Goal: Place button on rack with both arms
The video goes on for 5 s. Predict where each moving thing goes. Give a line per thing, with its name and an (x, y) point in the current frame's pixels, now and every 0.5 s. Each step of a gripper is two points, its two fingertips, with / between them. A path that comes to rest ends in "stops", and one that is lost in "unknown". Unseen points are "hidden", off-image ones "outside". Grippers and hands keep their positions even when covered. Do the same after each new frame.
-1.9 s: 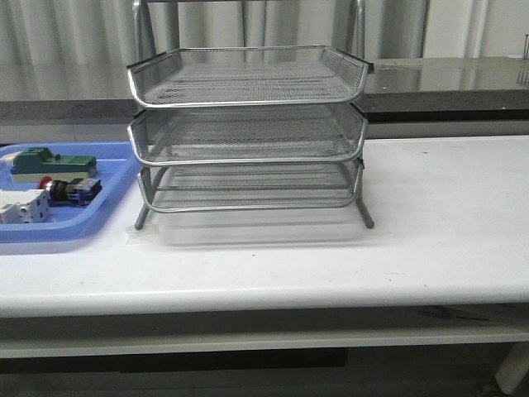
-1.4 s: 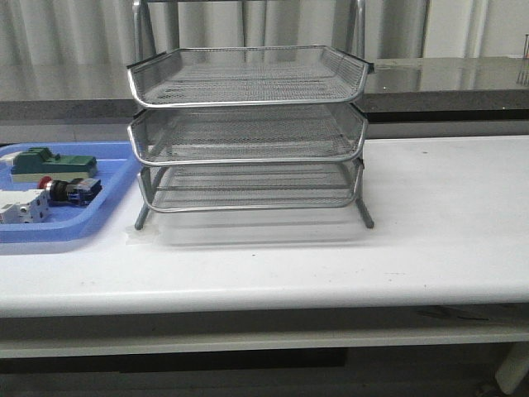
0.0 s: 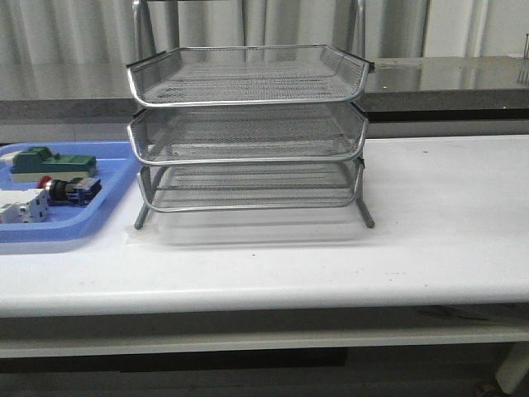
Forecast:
silver mesh tray: (248, 134) (248, 134) (248, 134) (248, 134) (248, 134) (248, 134) (248, 134) (248, 132) (247, 132) (246, 145) (247, 162)
robot's right gripper: outside (422, 123)/(448, 139) (362, 130)/(383, 142) (354, 137)/(375, 150) (356, 125)/(375, 140) (341, 127)/(357, 144) (337, 157)/(353, 174) (332, 138)/(348, 154) (332, 146)/(340, 155) (343, 166)/(352, 174) (379, 196)/(390, 206)

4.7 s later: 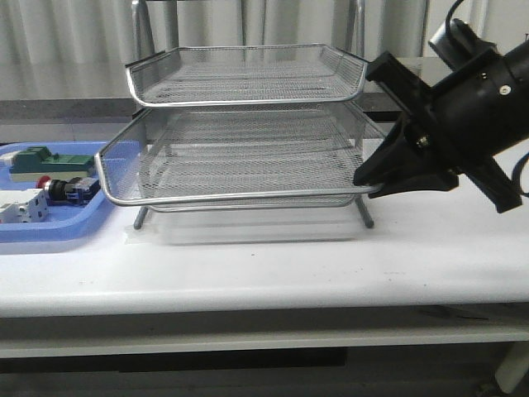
silver mesh tray: (246, 154) (248, 168) (247, 171) (245, 173) stops
robot's right gripper: (356, 179)/(366, 188) (382, 200)/(394, 210) (385, 159)/(426, 189) outside outside outside stops

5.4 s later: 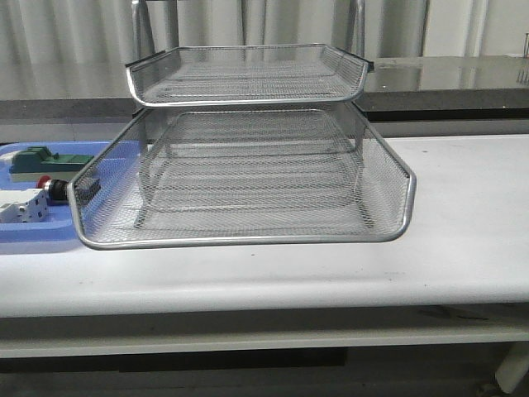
red push button switch: (70, 191) (70, 191) (70, 191) (70, 191) (70, 191) (70, 191) (71, 155) (63, 94) (94, 55) (156, 33) (222, 87)
robot's left gripper: outside outside (10, 76)/(38, 99) (52, 137)/(67, 159) (64, 175)/(75, 198) (73, 188)/(83, 209) (80, 159)/(86, 169) (69, 99)/(78, 107) (35, 18)/(48, 24) (133, 4)/(143, 5) (262, 78)/(273, 84)

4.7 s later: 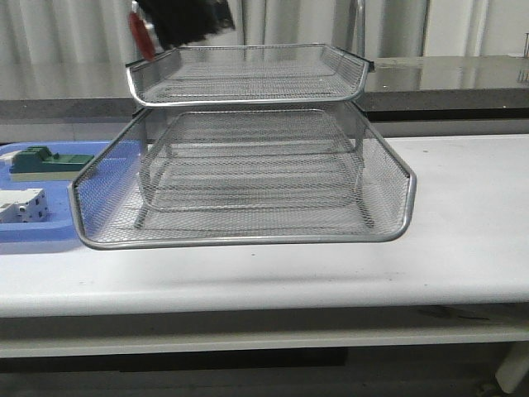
red push button switch: (181, 24) (249, 129) (247, 149) (249, 170) stops
robot's left gripper: (206, 27)/(215, 30) (270, 131)/(281, 140) (268, 149)/(281, 161) (265, 149)/(282, 164) (191, 33)/(210, 38) outside outside outside outside outside outside

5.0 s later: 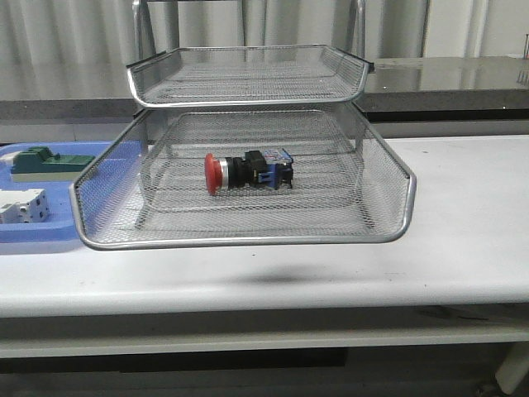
red push button switch: (249, 170) (249, 170) (249, 170) (249, 169) (252, 156) (255, 130) stops
silver mesh tray: (244, 175) (244, 175) (244, 175) (244, 174) (247, 161) (248, 137) stops
robot's right gripper: outside outside (435, 265)/(435, 265) (310, 315)/(310, 315) (285, 266)/(285, 266) (306, 197)/(306, 197) (311, 186)/(311, 186) (431, 84)/(431, 84) outside outside outside

